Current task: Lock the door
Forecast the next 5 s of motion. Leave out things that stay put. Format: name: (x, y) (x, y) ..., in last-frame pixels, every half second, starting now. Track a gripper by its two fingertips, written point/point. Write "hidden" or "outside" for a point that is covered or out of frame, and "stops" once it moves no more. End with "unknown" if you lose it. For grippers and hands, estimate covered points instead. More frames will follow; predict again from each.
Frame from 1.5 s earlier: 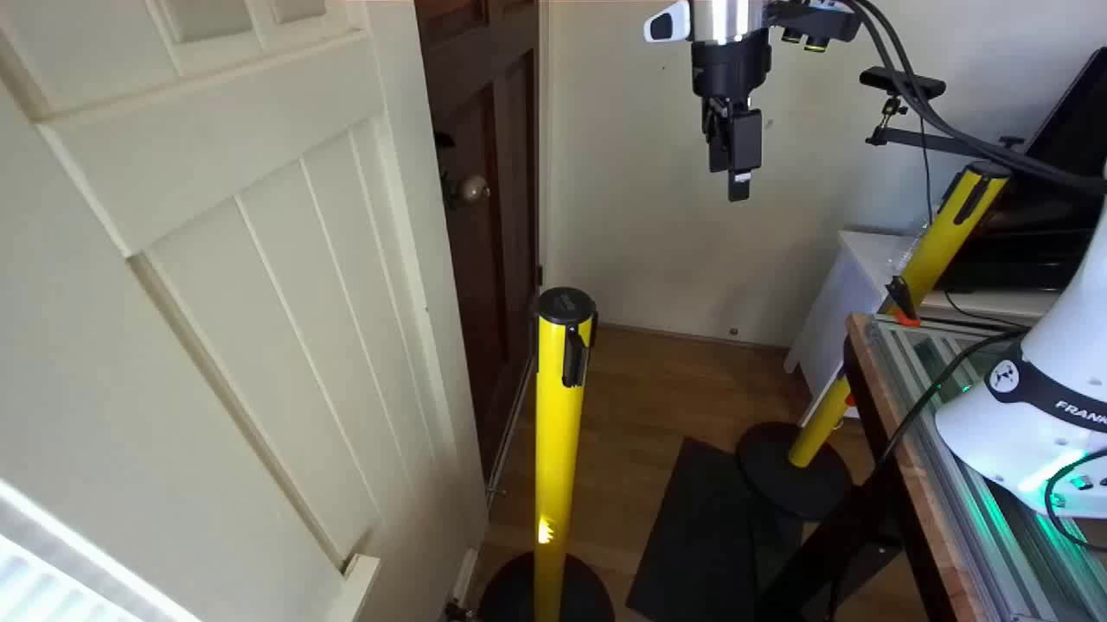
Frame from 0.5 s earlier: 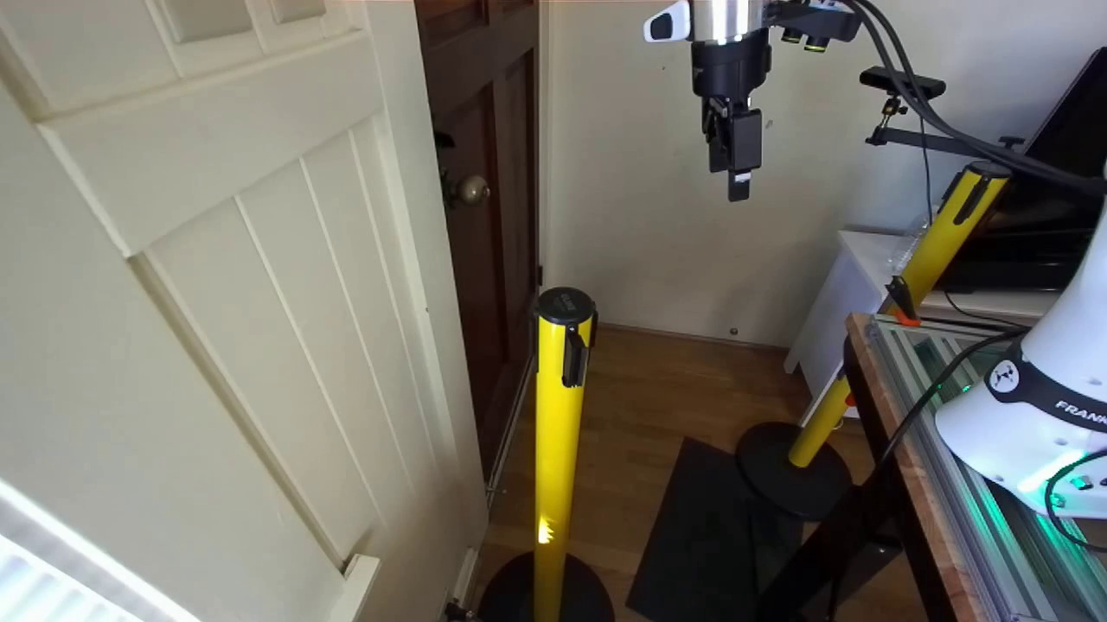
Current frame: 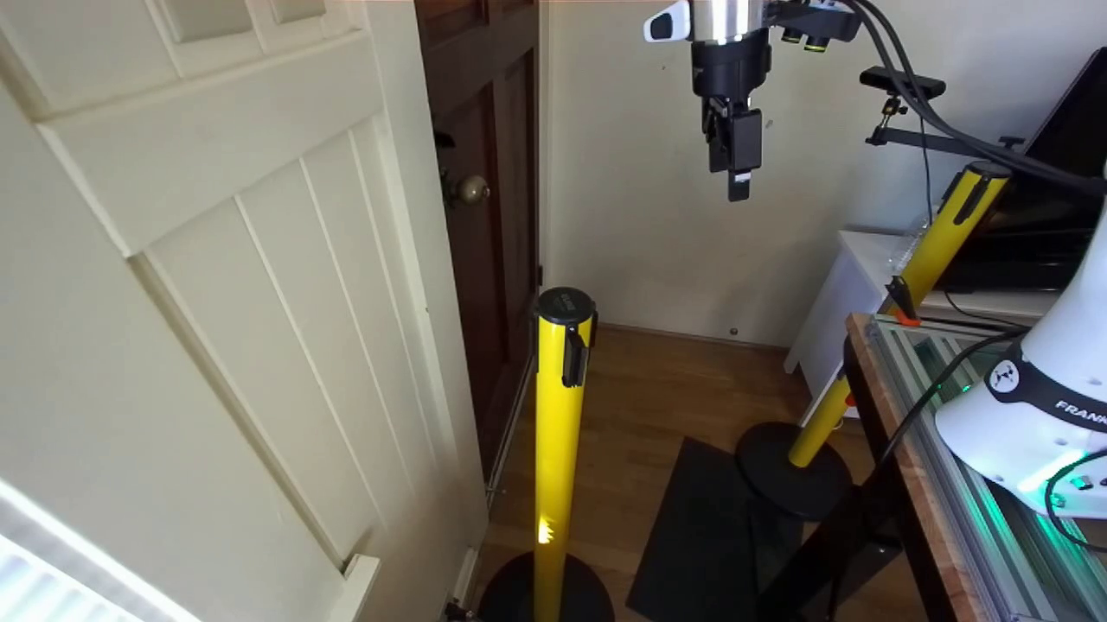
gripper: (718, 169)/(736, 197) (718, 169)/(736, 197) (718, 169)/(736, 197) (677, 152)/(688, 188) (577, 137)/(580, 185) (543, 134)/(540, 183) (533, 133)/(530, 184) (498, 147)/(495, 173) (457, 147)/(457, 147) (436, 141)/(436, 142) (439, 141)/(439, 142)

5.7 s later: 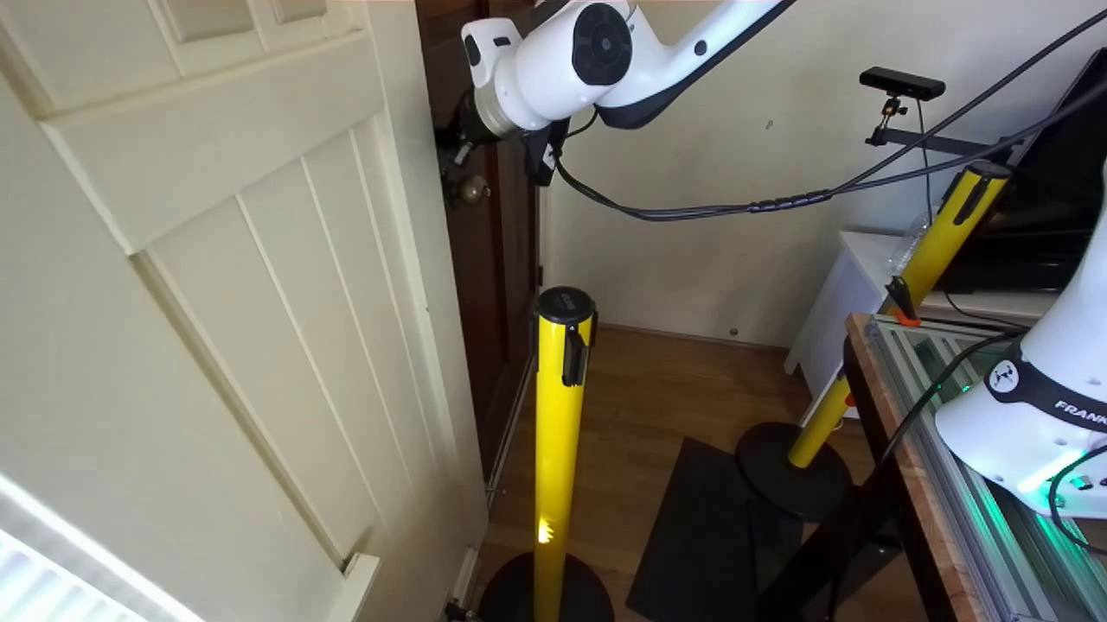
gripper: (440, 140)/(439, 140) (442, 138)/(441, 138) (447, 140)/(447, 140) (453, 130)/(453, 130) (531, 41)/(531, 41) (542, 78)/(542, 78) (512, 119)/(512, 119) (481, 137)/(481, 137) (479, 139)/(479, 140) (482, 108)/(481, 108) (479, 113)/(478, 113)

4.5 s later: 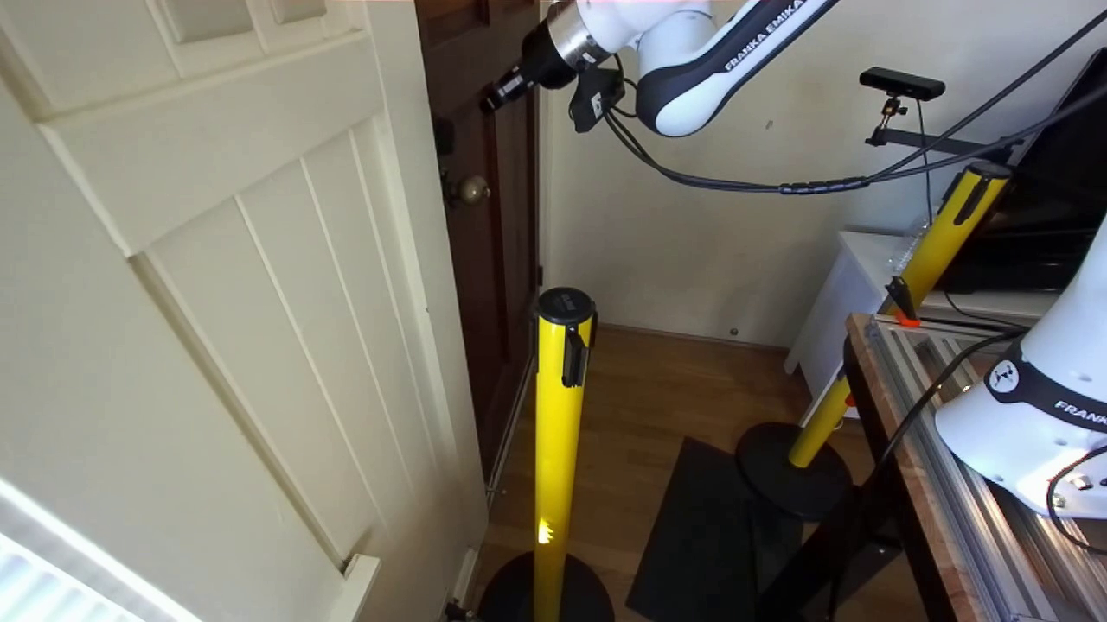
gripper: (481, 108)/(481, 109) (478, 113)/(478, 114) (467, 117)/(467, 117) (448, 120)/(448, 120) (435, 122)/(435, 122) (435, 122)/(435, 122) (437, 123)/(437, 124) (441, 128)/(441, 128) (444, 127)/(444, 127) (470, 123)/(470, 123) (517, 159)/(517, 159)

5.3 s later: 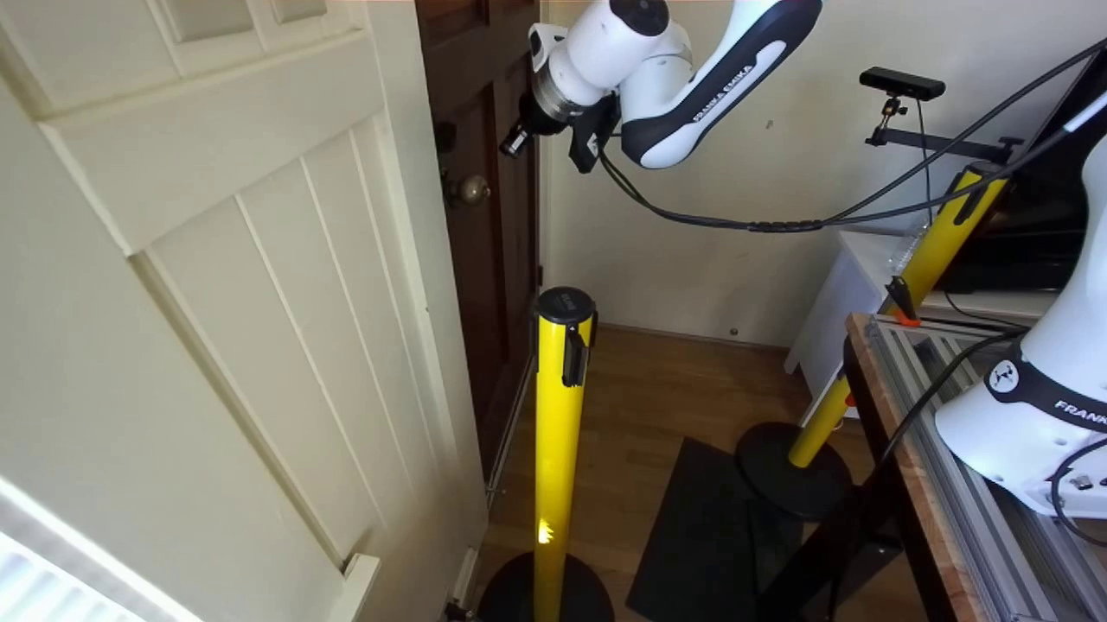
gripper: (501, 149)/(501, 150) (488, 134)/(487, 135) (492, 112)/(492, 112) (486, 103)/(486, 103) (467, 115)/(467, 116) (453, 118)/(453, 118) (448, 123)/(447, 123) (448, 123)/(447, 124) (447, 124)/(447, 124) (448, 96)/(447, 96) (528, 174)/(526, 181)

